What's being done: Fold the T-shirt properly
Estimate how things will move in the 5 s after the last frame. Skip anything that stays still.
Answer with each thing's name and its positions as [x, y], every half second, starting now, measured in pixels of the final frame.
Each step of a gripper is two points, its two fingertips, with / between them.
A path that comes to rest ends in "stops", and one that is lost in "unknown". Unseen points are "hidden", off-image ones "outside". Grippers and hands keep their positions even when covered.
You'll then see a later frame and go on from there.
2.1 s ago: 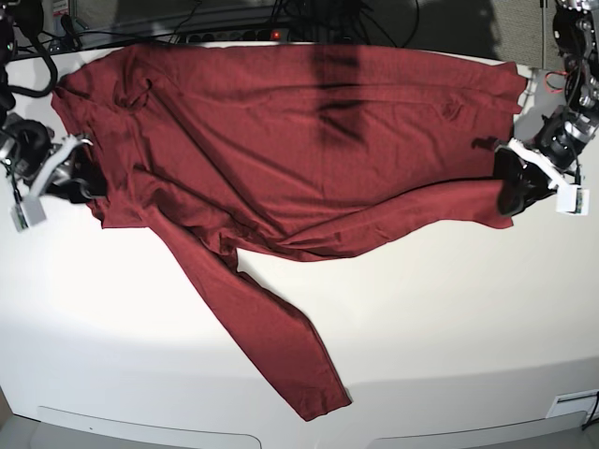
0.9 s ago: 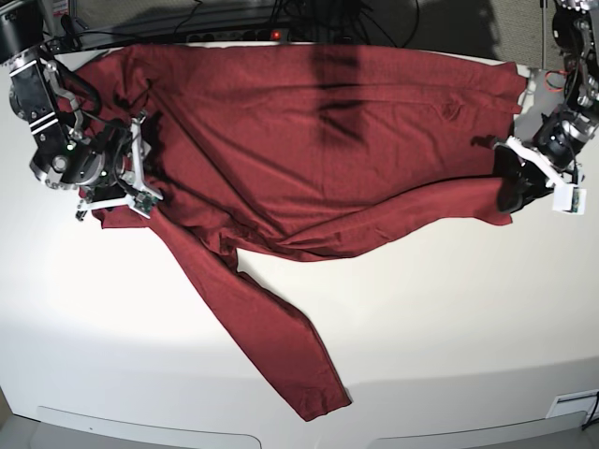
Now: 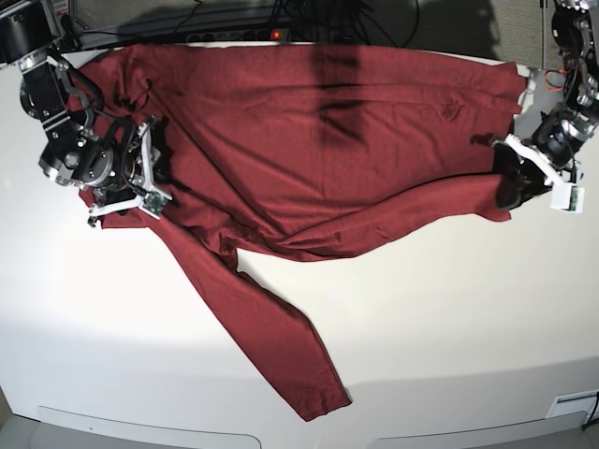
dark red long-sleeved T-shirt: [282, 163] [282, 163] [282, 164] [282, 164] [280, 159] [270, 148] [265, 143] stops
robot's left gripper: [497, 203]/[496, 203] [497, 203]/[496, 203] [497, 203]/[496, 203] [497, 203]/[496, 203] [496, 190]/[495, 190] [505, 178]/[505, 178] [519, 162]/[518, 162] [526, 147]/[525, 147] [545, 164]/[523, 163] [500, 173]/[477, 175] [486, 183]/[462, 185]
robot's right gripper: [169, 172]/[159, 192] [157, 190]/[152, 198] [176, 196]/[173, 200] [167, 215]/[167, 215] [169, 207]/[169, 207] [119, 156]/[119, 156] [84, 164]/[84, 164] [103, 141]/[96, 149] [112, 174]/[93, 194] [115, 250]/[95, 263] [178, 315]/[159, 323]

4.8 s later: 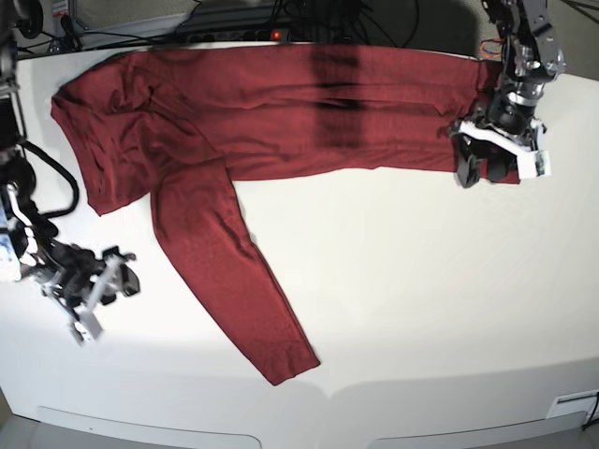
dark red long-sleeved T-shirt: [265, 142] [265, 142] [265, 142] [266, 142] [269, 136] [274, 132] [279, 132] [280, 125] stops
robot's right gripper: [145, 296]/[125, 305] [206, 298]/[186, 306] [223, 285]/[204, 295] [215, 285]/[215, 285] [232, 274]/[231, 274] [267, 268]/[267, 268] [333, 292]/[333, 292] [370, 200]/[370, 201] [405, 148]/[405, 148] [428, 122]/[427, 131] [433, 167]/[426, 196]

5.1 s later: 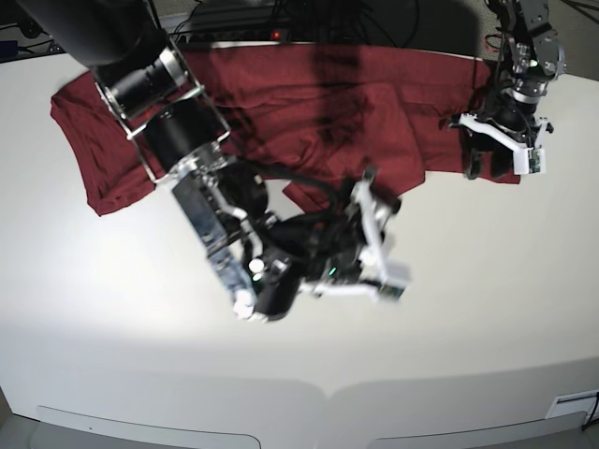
dark red long-sleeved T-shirt: [281, 121] [281, 121] [281, 121] [281, 122] [283, 126] stops
robot's left gripper: [485, 176]/[463, 175] [423, 215]/[398, 205] [344, 230]/[317, 218] [324, 210]/[300, 199] [285, 198]/[264, 182] [304, 220]/[282, 207] [301, 227]/[279, 215] [311, 231]/[288, 220] [315, 226]/[298, 218] [328, 223]/[327, 222] [407, 220]/[406, 220]
robot's right gripper: [413, 214]/[402, 242] [239, 286]/[219, 303] [185, 209]/[165, 220] [177, 199]/[156, 211] [178, 203]/[157, 214] [177, 203]/[156, 214] [177, 204]/[157, 215] [177, 203]/[157, 214] [177, 203]/[157, 214] [178, 204]/[157, 216] [181, 207]/[161, 218]

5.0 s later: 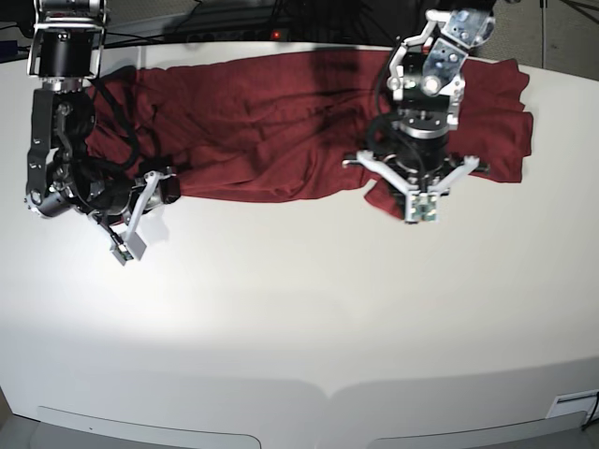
robot's left gripper: [407, 220]/[406, 220] [490, 153]/[488, 153] [522, 142]/[521, 143] [543, 132]/[515, 138] [550, 144]/[530, 148] [564, 130]/[547, 129] [546, 121]/[537, 124] [530, 114]/[524, 117] [521, 123]/[513, 126] [557, 133]/[548, 136] [507, 117]/[498, 119]
robot's right gripper: [181, 207]/[161, 218] [182, 207]/[162, 218] [182, 207]/[162, 218] [182, 207]/[162, 218] [200, 221]/[181, 230] [229, 202]/[210, 212] [254, 198]/[235, 207] stops

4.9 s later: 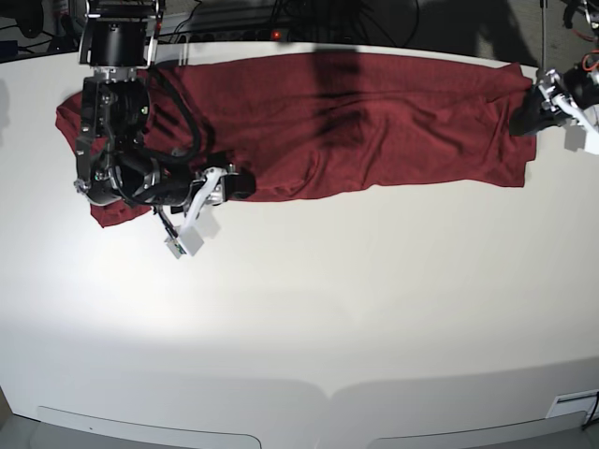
dark red long-sleeved T-shirt: [285, 129] [306, 128] [327, 127] [346, 127] [319, 128] [300, 129] [291, 129] stops
robot's left gripper: [518, 117]/[508, 120] [490, 109]/[489, 109] [553, 128]/[551, 128] [560, 150]/[559, 150] [474, 151]/[473, 151] [398, 146]/[397, 146] [343, 144]/[341, 143] [318, 170]/[306, 158] [340, 150]/[320, 136] [365, 115]/[342, 104] [319, 105]/[296, 88]
robot's right gripper: [252, 200]/[233, 209] [252, 200]/[232, 210] [293, 189]/[275, 201] [338, 198]/[318, 212] [336, 217]/[316, 231] [336, 218]/[316, 231] [336, 219]/[316, 233] [320, 230]/[300, 244] [170, 237]/[150, 245] [142, 229]/[122, 235] [143, 230]/[123, 236]

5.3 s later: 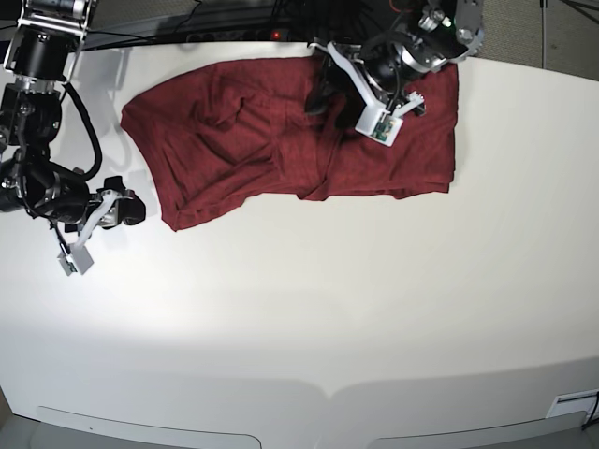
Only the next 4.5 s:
robot's left gripper: [329, 122]/[304, 107] [356, 117]/[330, 105] [292, 89]/[270, 74] [296, 141]/[276, 126] [344, 125]/[344, 125] [295, 90]/[295, 90] [267, 122]/[267, 122] [394, 176]/[368, 168] [449, 166]/[411, 160] [443, 170]/[404, 165]
robot's right gripper: [143, 230]/[123, 236] [143, 230]/[123, 237] [143, 230]/[123, 237] [143, 230]/[123, 237] [144, 231]/[124, 237] [147, 233]/[127, 239] [147, 230]/[127, 236] [164, 191]/[146, 202] [174, 163]/[150, 182] [179, 167]/[156, 181]

